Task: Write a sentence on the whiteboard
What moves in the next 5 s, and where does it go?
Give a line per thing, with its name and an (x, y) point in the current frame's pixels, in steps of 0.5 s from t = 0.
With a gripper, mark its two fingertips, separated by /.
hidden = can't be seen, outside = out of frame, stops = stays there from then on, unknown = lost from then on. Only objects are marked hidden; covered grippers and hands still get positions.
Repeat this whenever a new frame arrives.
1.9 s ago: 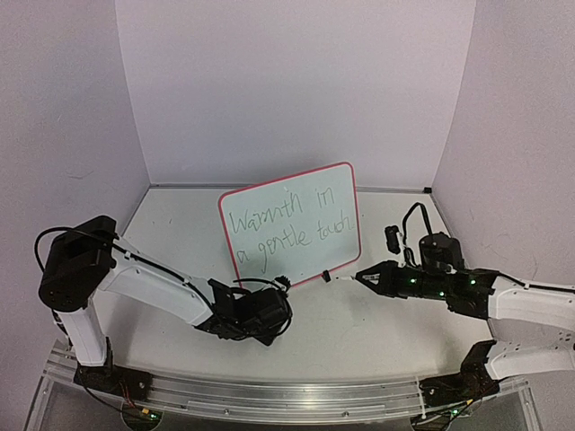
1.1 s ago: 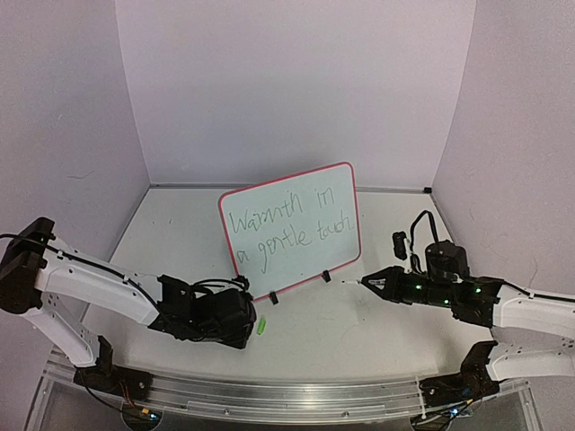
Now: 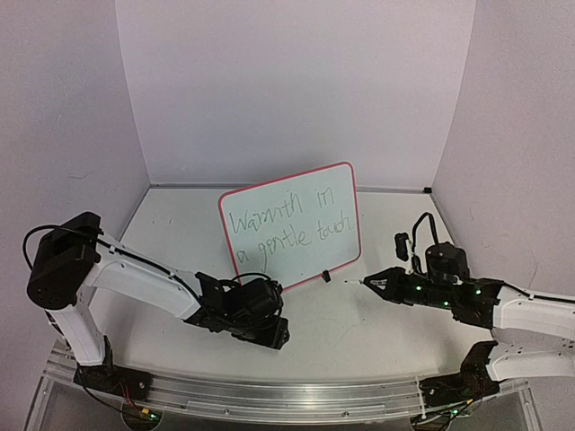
green marker cap: hidden hidden (270, 323) hidden hidden hidden hidden (270, 334) (290, 338) (299, 340) (299, 339)
white marker pen: (371, 282) (372, 282) (372, 282) (372, 282) (372, 283) (372, 283) (371, 283) (358, 290) (341, 302) (337, 311) (338, 316)
left gripper: (287, 340)/(287, 323) (304, 338)/(302, 322) (298, 309)/(294, 293) (291, 320)/(292, 305) (288, 335)/(292, 319) (285, 346)/(290, 334) (279, 338)/(280, 331) (272, 338)/(272, 331) (288, 343)/(287, 337) (296, 346)/(294, 341) (297, 346)/(295, 340)
right gripper: (364, 279)/(364, 284) (364, 279)/(364, 284) (364, 279)/(364, 284) (364, 280)/(364, 284) (365, 280)/(365, 285) (365, 280)/(365, 284) (363, 280)/(363, 285) (350, 288)/(352, 293) (336, 301)/(339, 306) (333, 309)/(337, 314) (333, 312)/(337, 319)

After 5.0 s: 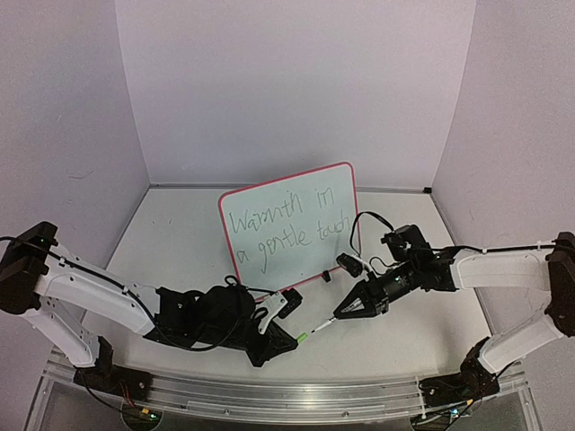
green marker cap: (299, 339) (300, 341) (300, 342) (301, 343) (302, 344) (303, 345) (305, 345) (307, 345) (306, 348) stops
white marker pen: (338, 316) (337, 320) (336, 321) (336, 322) (335, 322) (334, 324) (332, 326) (331, 328) (329, 330) stops
left gripper: (297, 346)/(295, 340) (297, 348)/(296, 342) (298, 348)/(296, 343) (299, 349)/(296, 343) (300, 350)/(297, 345) (300, 351)/(298, 346) (303, 351)/(300, 346) (305, 352)/(302, 346) (304, 355)/(302, 349) (304, 357)/(301, 352) (305, 360)/(302, 354)
right gripper: (333, 312)/(337, 319) (332, 316)/(335, 321) (330, 318)/(334, 324) (330, 319)/(333, 325) (329, 319)/(333, 326) (328, 321)/(332, 327) (324, 325)/(328, 331) (320, 329)/(324, 334) (318, 331)/(322, 337) stops

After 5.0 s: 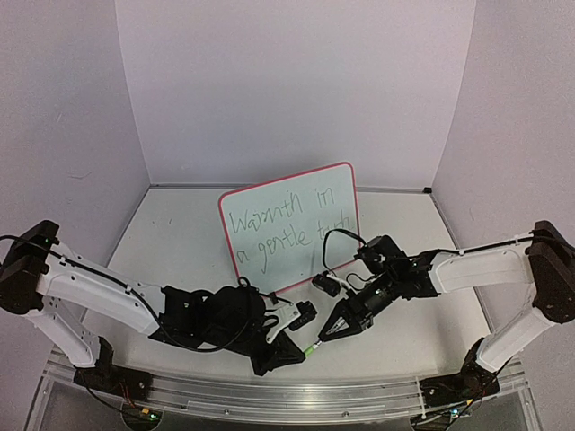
green marker cap: (306, 353) (297, 362) (296, 339) (296, 337) (296, 334) (292, 339) (290, 339) (279, 337) (242, 329) (209, 318) (204, 314)
white marker pen: (328, 334) (320, 340) (320, 319) (323, 318) (323, 316) (318, 321) (316, 321) (303, 318) (260, 309) (218, 299) (211, 295)
left gripper: (305, 360)/(302, 354) (341, 311)/(337, 299) (310, 333)/(299, 311) (307, 339)/(299, 325) (305, 340)/(298, 331) (301, 345)/(295, 337) (300, 346)/(294, 337) (289, 344)/(283, 336) (249, 335)/(243, 328) (215, 324)/(210, 316) (223, 308)/(217, 292)
right gripper: (318, 336)/(323, 341) (311, 341)/(315, 346) (312, 319)/(316, 325) (314, 318)/(317, 324) (314, 316)/(317, 323) (309, 322)/(312, 327) (307, 322)/(310, 328) (313, 305)/(317, 311) (346, 254)/(349, 260) (376, 245)/(380, 254) (386, 243)/(391, 256)

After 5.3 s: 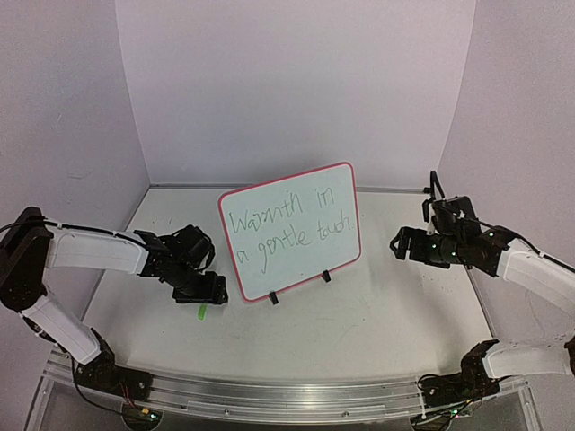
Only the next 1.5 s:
left gripper: (226, 299)/(220, 279) (199, 266)/(192, 248) (154, 232)/(145, 216) (148, 247)/(140, 228)
right gripper: (391, 242)/(397, 257) (409, 240)/(415, 253) (434, 234)/(437, 248) (442, 242)/(440, 262)

